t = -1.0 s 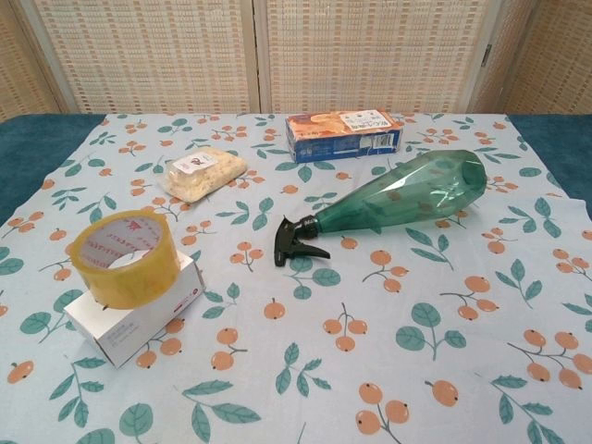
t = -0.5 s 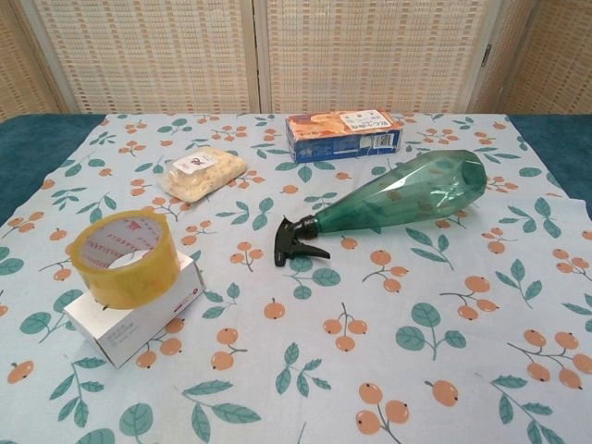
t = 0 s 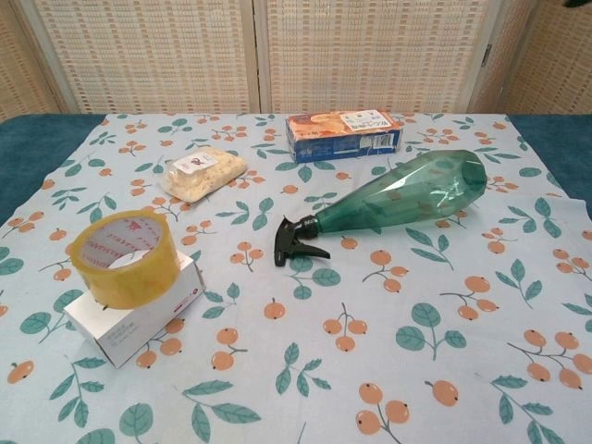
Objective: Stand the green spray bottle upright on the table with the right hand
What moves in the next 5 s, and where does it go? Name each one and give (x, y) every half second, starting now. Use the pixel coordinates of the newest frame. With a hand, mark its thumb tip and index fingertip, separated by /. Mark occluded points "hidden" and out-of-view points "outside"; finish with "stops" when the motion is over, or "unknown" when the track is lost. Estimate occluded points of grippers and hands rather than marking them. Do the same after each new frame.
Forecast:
green spray bottle: (398, 200) (398, 200) (398, 200) (398, 200) (398, 200) (398, 200) (398, 200) (400, 202) (400, 201) (396, 197) (388, 178)
five-fingered robot hand: (564, 5)/(555, 0) (444, 127)/(388, 48) (395, 178)/(354, 114) (381, 209)/(348, 153) (369, 225)/(341, 174) (350, 234)/(327, 185) (335, 238)/(322, 196) (336, 243)/(333, 207) (329, 231)/(336, 198) (329, 215)/(340, 182) (322, 181)/(337, 148)

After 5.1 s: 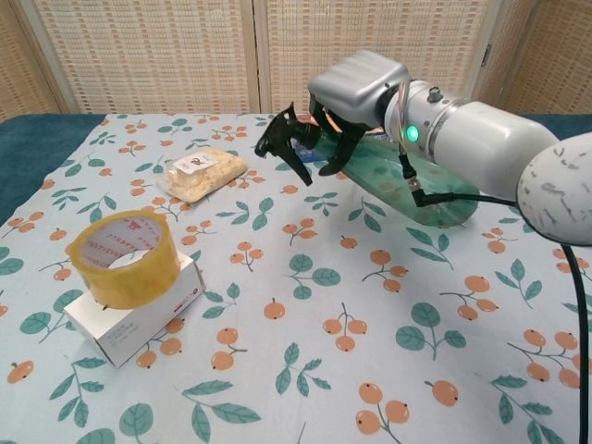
green spray bottle: (387, 174) (369, 120) (371, 107) (372, 123) (371, 135) (375, 141) stops
five-fingered robot hand: (320, 174)/(337, 141) (312, 96)/(339, 61) (327, 67)/(359, 36) (346, 68)/(377, 42) (343, 84)/(377, 57) (348, 93)/(385, 58) (350, 110)/(383, 51) (357, 119)/(369, 63) (406, 146)/(411, 63) (553, 191)/(538, 85) outside

